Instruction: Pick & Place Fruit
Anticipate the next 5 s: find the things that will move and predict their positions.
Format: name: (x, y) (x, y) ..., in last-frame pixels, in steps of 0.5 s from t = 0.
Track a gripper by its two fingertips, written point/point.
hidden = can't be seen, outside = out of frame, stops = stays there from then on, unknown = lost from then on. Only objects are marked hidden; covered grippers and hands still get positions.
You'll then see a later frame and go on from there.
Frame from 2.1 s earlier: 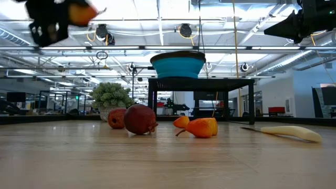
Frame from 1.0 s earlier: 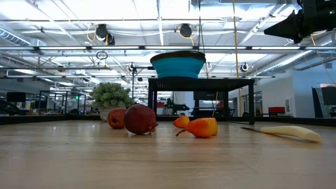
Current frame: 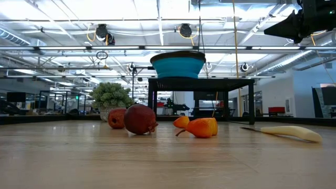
orange pear: hidden hidden hidden (156, 5) (152, 20) (148, 28) (159, 40) hidden hidden hidden hidden
robot's left gripper: outside outside outside (160, 11)/(163, 3) (157, 26)/(159, 19) (146, 31)/(149, 27) (163, 45)/(166, 42) (170, 56)/(173, 54) (172, 59)/(175, 57) (173, 62)/(176, 60) (172, 62)/(176, 60)

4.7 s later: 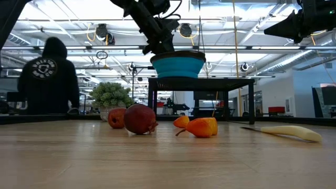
robot's left gripper: (173, 62)/(176, 60) (172, 63)/(177, 59) (171, 59)/(178, 54) (171, 42)/(178, 36) (171, 27)/(178, 18) (176, 15)/(182, 7) outside outside (192, 9)/(192, 9) (190, 2)/(190, 1) outside
robot's right gripper: (265, 32)/(265, 32) (265, 32)/(265, 32) (265, 32)/(265, 32) (265, 32)/(265, 32) (265, 32)/(265, 32) (265, 32)/(265, 32) (265, 32)/(265, 32) (265, 29)/(265, 29) (265, 28)/(265, 28) (265, 25)/(265, 25) (264, 22)/(264, 22)

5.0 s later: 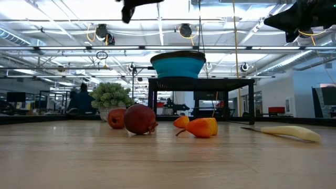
robot's left gripper: outside (129, 8)/(129, 7) (103, 11)/(103, 11) (92, 18)/(91, 17) (91, 20)/(91, 20) (91, 20)/(91, 20) (89, 18)/(88, 18) (87, 15)/(87, 14) (86, 13)/(85, 12) stops
robot's right gripper: (264, 22)/(264, 22) (250, 17)/(250, 17) (243, 3)/(243, 3) outside outside outside (212, 10)/(212, 10) (194, 20)/(194, 20) (186, 41)/(186, 41) (214, 81)/(212, 81) (216, 82)/(200, 81)

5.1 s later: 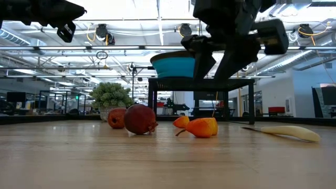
orange pear: (208, 127) (208, 127) (206, 126) (203, 126) (203, 126) (200, 107) (192, 60) (186, 22) hidden hidden hidden
robot's right gripper: (213, 84)/(196, 82) (220, 97)/(196, 92) (215, 123)/(190, 115) (215, 128)/(191, 120) (211, 127)/(194, 121) (207, 125)/(197, 122) (195, 86)/(188, 84) (186, 1)/(183, 7) outside outside outside

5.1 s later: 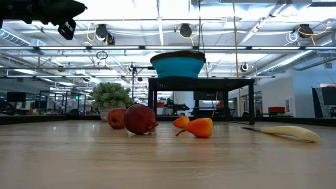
orange pear: hidden hidden hidden (192, 28) (187, 42) (183, 50) (183, 50) hidden hidden hidden hidden
robot's left gripper: (86, 9)/(85, 7) (86, 9)/(85, 8) (86, 9)/(85, 8) (88, 12)/(88, 11) (89, 15)/(88, 14) (89, 20)/(88, 19) stops
robot's right gripper: outside outside (187, 18)/(189, 19) (190, 25)/(192, 27) (184, 43)/(185, 45) (181, 46)/(182, 48) (180, 45)/(181, 48) (181, 46)/(182, 49) (181, 47)/(182, 51) (186, 27)/(187, 30) (201, 20)/(201, 20)

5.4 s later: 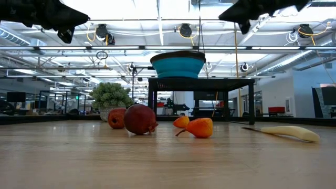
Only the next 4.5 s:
robot's left gripper: (89, 19)/(88, 18) (89, 17)/(89, 16) (100, 24)/(99, 23) (118, 31)/(118, 31) (131, 36)/(132, 35) (137, 37)/(138, 36) (138, 45)/(139, 44) (122, 77)/(123, 77) (123, 85)/(124, 84) (118, 86)/(130, 83)
robot's right gripper: (220, 16)/(220, 16) (241, 19)/(241, 19) (262, 16)/(262, 16) (269, 21)/(269, 21) (269, 26)/(269, 26) (260, 39)/(260, 39) (258, 43)/(258, 43) stops

